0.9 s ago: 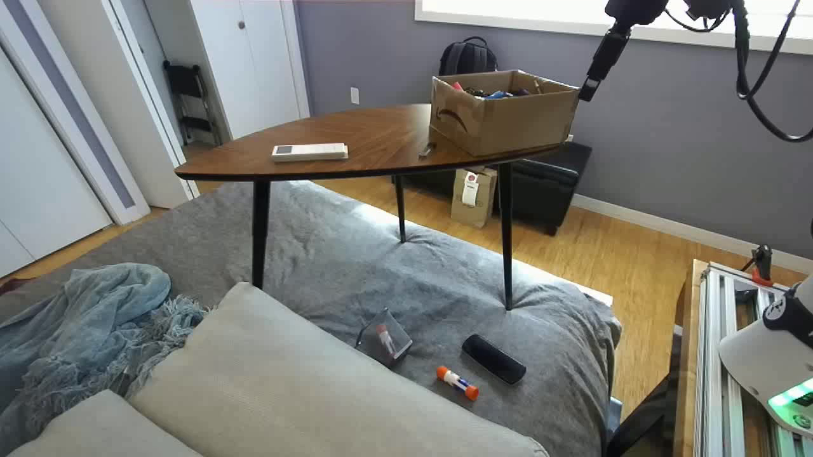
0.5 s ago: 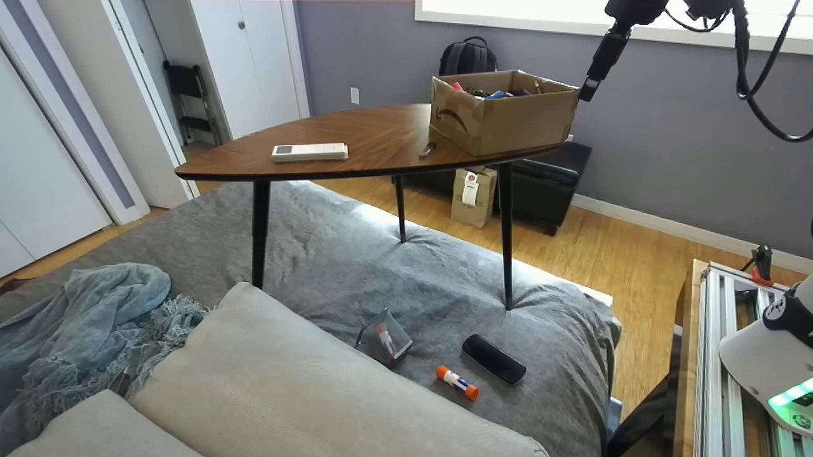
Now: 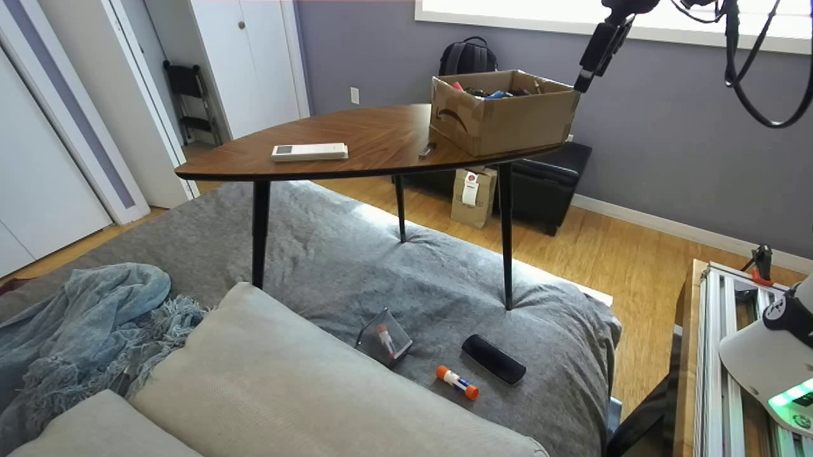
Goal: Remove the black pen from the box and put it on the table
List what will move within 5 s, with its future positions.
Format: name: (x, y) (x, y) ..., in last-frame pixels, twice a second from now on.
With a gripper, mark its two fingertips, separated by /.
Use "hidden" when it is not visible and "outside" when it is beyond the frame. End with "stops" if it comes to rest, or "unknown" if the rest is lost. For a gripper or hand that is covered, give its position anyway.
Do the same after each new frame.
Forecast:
gripper: (594, 76)/(578, 91) (584, 38)/(550, 50) (566, 48)/(525, 60) (550, 60)/(509, 74) (536, 74)/(509, 85) (520, 88)/(515, 90) (525, 88)/(518, 92) (531, 85)/(513, 95) (525, 90)/(512, 98) (521, 93)/(516, 96) (521, 74)/(516, 77)

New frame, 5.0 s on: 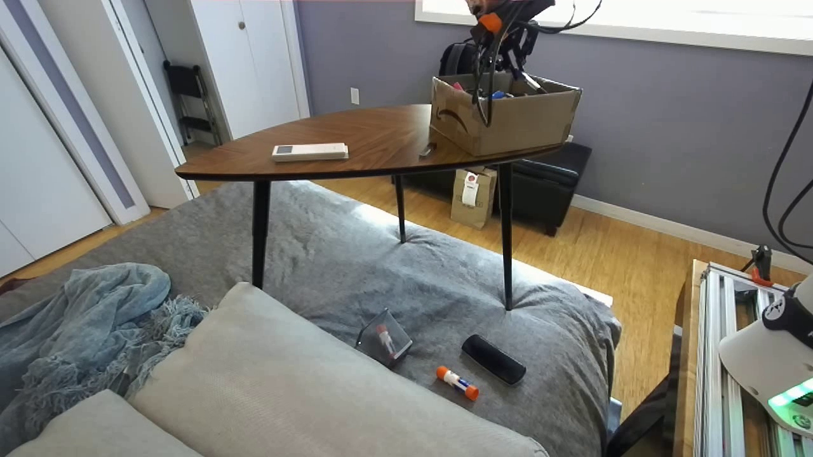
black and white marker pen: (536, 86) (540, 64) (531, 56) (521, 49) (481, 46) (439, 44) (418, 71) (403, 106) (400, 130) stops
gripper: (521, 74)/(516, 77) (525, 49)/(519, 52) (515, 43)/(509, 44) (511, 42)/(505, 43) (495, 39)/(490, 39) (432, 26)/(426, 26) (400, 64)/(395, 64) (395, 97)/(390, 97) (400, 105)/(390, 106) (415, 76)/(384, 80) (453, 27)/(411, 41)

